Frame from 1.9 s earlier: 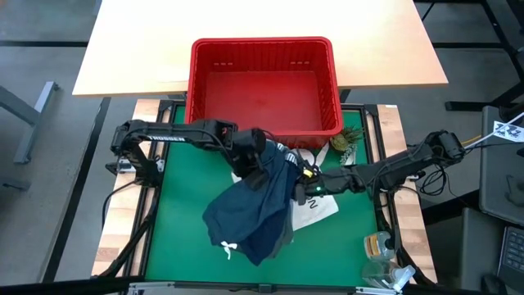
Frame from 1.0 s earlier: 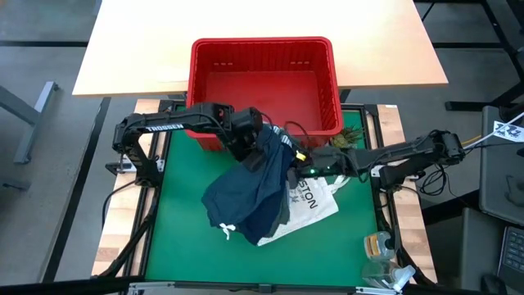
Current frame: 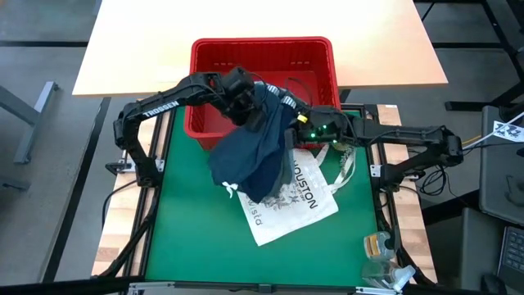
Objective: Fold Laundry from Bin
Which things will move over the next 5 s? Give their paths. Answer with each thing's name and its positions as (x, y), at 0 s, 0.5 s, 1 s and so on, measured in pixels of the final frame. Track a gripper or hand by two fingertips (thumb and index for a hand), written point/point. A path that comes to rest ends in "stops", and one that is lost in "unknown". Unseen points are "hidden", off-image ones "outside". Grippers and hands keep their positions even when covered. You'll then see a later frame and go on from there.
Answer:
stack of folded blue shorts: (255, 143) (261, 117) (264, 96) (267, 89) (267, 93) (267, 96) stops
hand on the left: outside outside outside outside (239, 278)/(228, 273) (234, 271)/(224, 264) (232, 269)/(221, 262) (218, 267)/(207, 259) (211, 271)/(198, 264) (216, 282)/(202, 274) (233, 283)/(223, 277)
hand on the right: outside outside outside outside (284, 284)/(297, 278) (287, 278)/(300, 271) (289, 276)/(302, 269) (299, 270)/(311, 264) (303, 270)/(315, 266) (303, 283)/(316, 277) (295, 292)/(306, 287)
robot's left gripper: (261, 132)/(261, 132) (262, 111)/(262, 111) (260, 90)/(260, 90) (263, 83)/(263, 83) (259, 93)/(259, 93) (251, 92)/(251, 92) (245, 90)/(249, 91) (238, 89)/(242, 90) (234, 80)/(238, 81) (242, 83)/(245, 84) (257, 92)/(260, 95)
robot's right gripper: (273, 132)/(274, 132) (274, 106)/(274, 106) (272, 80)/(272, 80) (276, 70)/(277, 70) (275, 82)/(276, 83) (281, 85)/(281, 85) (282, 86)/(283, 86) (286, 84)/(289, 86) (291, 73)/(295, 75) (288, 66)/(292, 67) (280, 88)/(284, 88)

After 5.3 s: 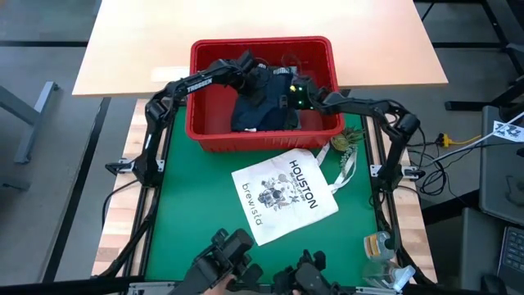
hand on the left: (232, 277)/(223, 271) (229, 275)/(220, 270) (226, 271)/(218, 264) (224, 269)/(216, 263) (225, 269)/(215, 265) outside outside outside outside outside outside
hand on the right: (293, 291)/(305, 286) (292, 288)/(305, 284) (292, 278)/(304, 275) (292, 277)/(304, 273) (292, 284)/(305, 279) outside outside outside outside outside outside
robot's left gripper: (253, 96)/(256, 98) (252, 85)/(255, 88) (254, 72)/(258, 75) (248, 82)/(251, 85) (252, 91)/(255, 94) (249, 117)/(251, 120) (241, 95)/(244, 100) (203, 92)/(206, 97) (169, 132)/(170, 132) (172, 152)/(172, 152) (189, 162)/(189, 162)
robot's right gripper: (282, 99)/(286, 99) (279, 84)/(284, 83) (285, 80)/(289, 80) (282, 84)/(287, 84) (272, 83)/(276, 81) (271, 103)/(275, 100) (291, 75)/(295, 72) (353, 66)/(354, 61) (325, 108)/(325, 107) (309, 169)/(309, 168) (307, 176)/(307, 175)

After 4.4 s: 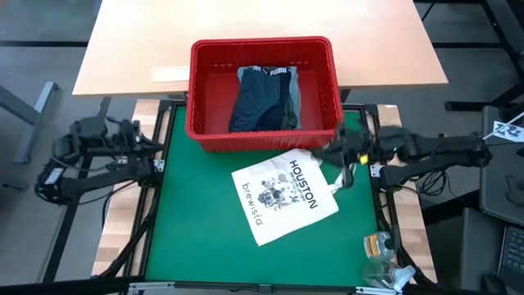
robot's left gripper: (167, 146)/(167, 146) (190, 163)/(190, 163) (195, 162)/(194, 162) (202, 165)/(202, 165) (203, 165)/(203, 165) (203, 165)/(203, 165) (200, 176)/(200, 176) stops
robot's right gripper: (311, 155)/(311, 154) (306, 176)/(305, 175) (312, 176)/(312, 175) (320, 174)/(320, 173) (317, 173)/(317, 172) (321, 177)/(321, 176) (325, 171)/(325, 171) (329, 167)/(329, 167) stops

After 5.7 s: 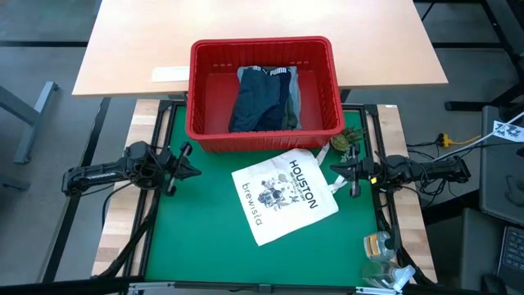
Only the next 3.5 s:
robot's left gripper: (201, 175)/(201, 175) (208, 154)/(208, 154) (208, 158)/(208, 159) stops

